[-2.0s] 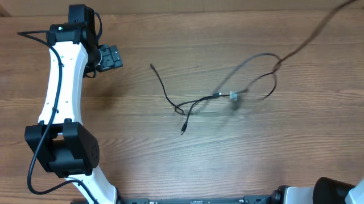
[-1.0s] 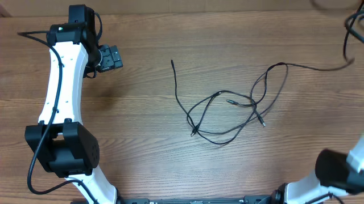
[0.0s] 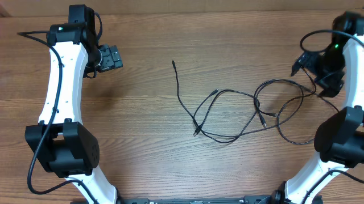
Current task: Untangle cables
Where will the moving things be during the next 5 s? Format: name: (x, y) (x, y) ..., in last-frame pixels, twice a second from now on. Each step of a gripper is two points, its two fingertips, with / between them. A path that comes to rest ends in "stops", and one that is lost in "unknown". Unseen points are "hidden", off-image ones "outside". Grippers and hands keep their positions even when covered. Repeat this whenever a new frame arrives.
black cable with silver plugs: (297, 104) (297, 104) (297, 104) (297, 104) (303, 92) (311, 76) (316, 67) (316, 67) (321, 39) (329, 66) (348, 95)
black cable with large USB plug: (216, 111) (216, 111) (216, 111) (216, 111) (217, 111) (219, 111) (223, 110) (230, 110) stops
thin black cable with small plugs: (253, 108) (253, 108) (253, 108) (253, 108) (254, 107) (256, 106) (255, 107) (249, 112) (245, 112) (246, 99) (246, 99)
robot's right gripper: (294, 76)/(319, 95) (276, 96)/(299, 113) (275, 99)/(295, 113) (318, 90)/(342, 110) (322, 112)/(337, 131) (329, 101)/(329, 101) outside outside outside outside outside

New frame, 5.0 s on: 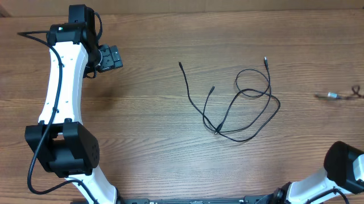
black cable with silver plugs: (348, 95) (346, 125) (344, 145) (343, 129) (343, 126) stops
black cable with large USB plug: (231, 110) (231, 110) (231, 110) (231, 110) (231, 110) (231, 110) (231, 110) (231, 110) (231, 111) (263, 91) (280, 64)
thin black cable with small plugs: (246, 99) (246, 99) (246, 99) (246, 99) (246, 99) (246, 99) (246, 99) (246, 99) (243, 99) (252, 90) (259, 85)
robot's right gripper: outside outside outside outside (339, 61)/(360, 83) (283, 84)/(305, 99) (267, 104)/(284, 118) (263, 103)/(273, 114) (258, 115)/(258, 115) (279, 82)/(279, 82) outside

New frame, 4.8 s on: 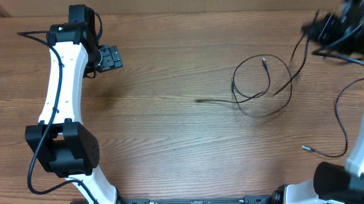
black cable with large USB plug: (287, 76) (270, 44) (283, 37) (318, 46) (329, 47) (315, 41) stops
thin black cable with small plugs: (259, 84) (260, 88) (260, 90) (260, 90) (260, 90) (260, 90) (260, 90) (260, 90) (260, 90) (260, 90) (270, 92)
robot's right gripper: (304, 27)/(304, 27) outside outside outside outside (344, 10)/outside (301, 35)/(320, 51) (279, 52)/(302, 64) (251, 69)/(276, 75) (250, 87)/(274, 93) (257, 82)/(281, 89)

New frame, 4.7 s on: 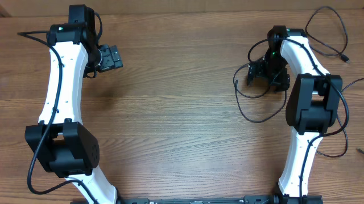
thin black cable with small plugs: (260, 90) (277, 93) (294, 97) (305, 100) stops
robot's left gripper: (89, 74)/(117, 65) (89, 74)/(117, 65) (89, 74)/(117, 65) (89, 74)/(117, 65) (89, 74)/(117, 65) (89, 74)/(117, 65) (89, 74)/(117, 65) (103, 46)/(131, 39) (134, 8)/(167, 10) (117, 18)/(154, 21) (102, 80)/(133, 80)
robot's right gripper: (251, 84)/(275, 90) (273, 82)/(297, 92) (322, 92)/(340, 111) (305, 56)/(329, 69) (286, 44)/(315, 53) stops

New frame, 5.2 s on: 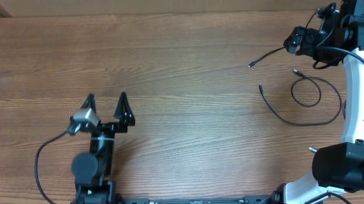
robot's left gripper: (94, 95)/(123, 93) (90, 123)/(115, 114) stops
robot's right gripper: (286, 44)/(315, 53) (286, 44)/(315, 53) (287, 44)/(315, 53) (287, 44)/(315, 53) (290, 45)/(319, 54) (291, 41)/(321, 49) (283, 38)/(310, 46) (281, 59)/(311, 60) (274, 88)/(306, 85) (265, 105)/(295, 101) (260, 115)/(289, 112)

